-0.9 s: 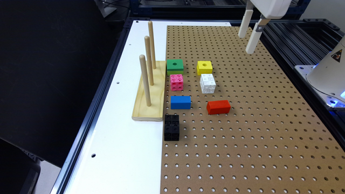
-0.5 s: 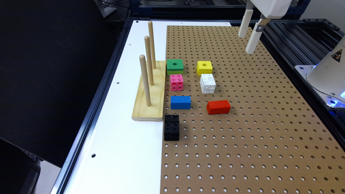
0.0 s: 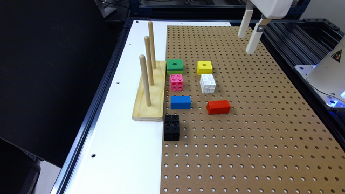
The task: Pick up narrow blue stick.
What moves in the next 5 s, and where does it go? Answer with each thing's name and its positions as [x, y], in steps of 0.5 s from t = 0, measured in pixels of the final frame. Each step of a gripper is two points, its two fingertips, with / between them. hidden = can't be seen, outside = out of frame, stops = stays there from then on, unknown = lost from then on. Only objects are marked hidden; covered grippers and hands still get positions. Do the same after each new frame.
white robot gripper: [250, 53]/[240, 37] [250, 54]/[240, 38] [241, 58]/[232, 40] [232, 62]/[224, 43] [224, 65]/[217, 45] [220, 66]/[213, 47] [208, 70]/[203, 50] [197, 75]/[193, 55] [194, 82]/[191, 61] [194, 91]/[191, 69] [193, 99]/[190, 77]

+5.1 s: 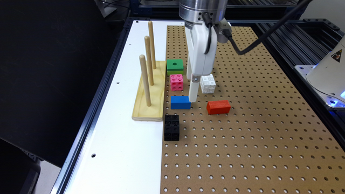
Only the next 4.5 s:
narrow blue block: [181, 102] [181, 102] [181, 102] [181, 102] [181, 102] [181, 103] [181, 103] [181, 102] [180, 97] [182, 83]
white robot gripper: [192, 100]/[190, 79] [189, 96]/[187, 75] [185, 108]/[183, 88] [181, 109]/[181, 89] [180, 118]/[180, 98] [180, 116]/[180, 99] [180, 111]/[180, 103] [180, 110]/[180, 102] [180, 105]/[180, 96] [181, 91]/[181, 83]

